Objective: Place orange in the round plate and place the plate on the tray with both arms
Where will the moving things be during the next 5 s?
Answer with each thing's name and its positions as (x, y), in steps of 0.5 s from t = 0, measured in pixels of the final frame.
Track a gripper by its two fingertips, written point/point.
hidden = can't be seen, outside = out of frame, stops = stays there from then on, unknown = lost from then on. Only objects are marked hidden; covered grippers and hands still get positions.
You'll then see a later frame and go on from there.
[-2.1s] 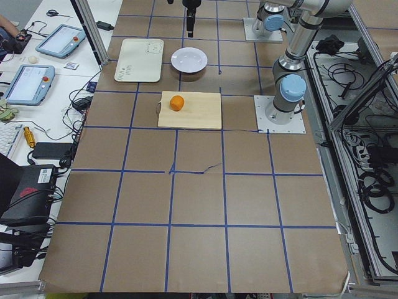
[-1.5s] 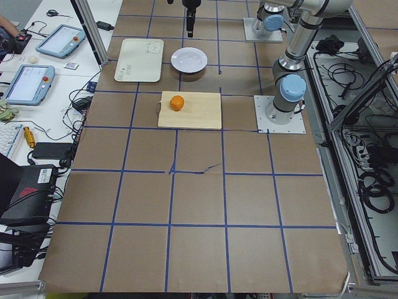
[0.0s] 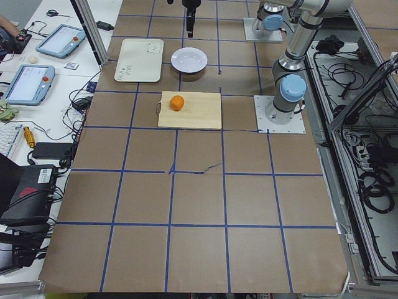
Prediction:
orange: (177, 103) (177, 103) (177, 103) (177, 103) (177, 103) (177, 103) (178, 89) (183, 72) (193, 61) stops
right gripper: (190, 37)/(190, 32) (187, 53)/(187, 48) (184, 70)/(184, 64) (178, 87)/(178, 81) (173, 102)/(174, 95) (174, 106)/(176, 99) (176, 94)/(178, 86) (181, 77)/(183, 69) (193, 65)/(193, 58) (196, 62)/(196, 54) (194, 60)/(193, 52)

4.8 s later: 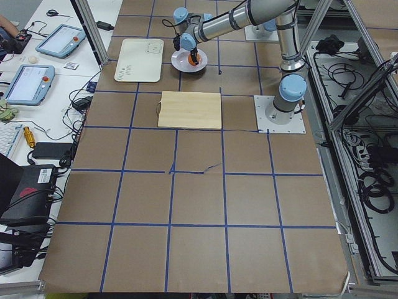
orange: (195, 59) (195, 59) (196, 59) (196, 59) (196, 59) (196, 59) (196, 59) (194, 59) (191, 59) (176, 56) (158, 53)
white round plate: (189, 60) (189, 60) (189, 60) (189, 60) (189, 60) (189, 60) (189, 60) (187, 60) (184, 59) (169, 56) (152, 53)
right gripper: (196, 64)/(195, 55) (192, 55)/(191, 47) (187, 46)/(187, 39) (185, 39)/(185, 33) (190, 39)/(190, 34) (191, 42)/(191, 37) (192, 44)/(192, 39) stops
left gripper: outside outside outside outside (188, 48)/(188, 43) (189, 51)/(189, 46) (190, 54)/(190, 49) (189, 53)/(189, 49) (187, 51)/(188, 49) (173, 48)/(174, 46) (157, 45)/(159, 43)

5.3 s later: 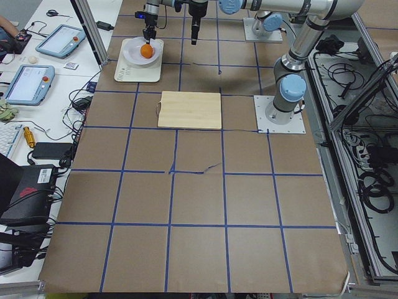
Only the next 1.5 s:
left gripper: (147, 43)/(149, 41) (146, 35)/(150, 33) (144, 27)/(151, 25) (155, 12)/(162, 8)

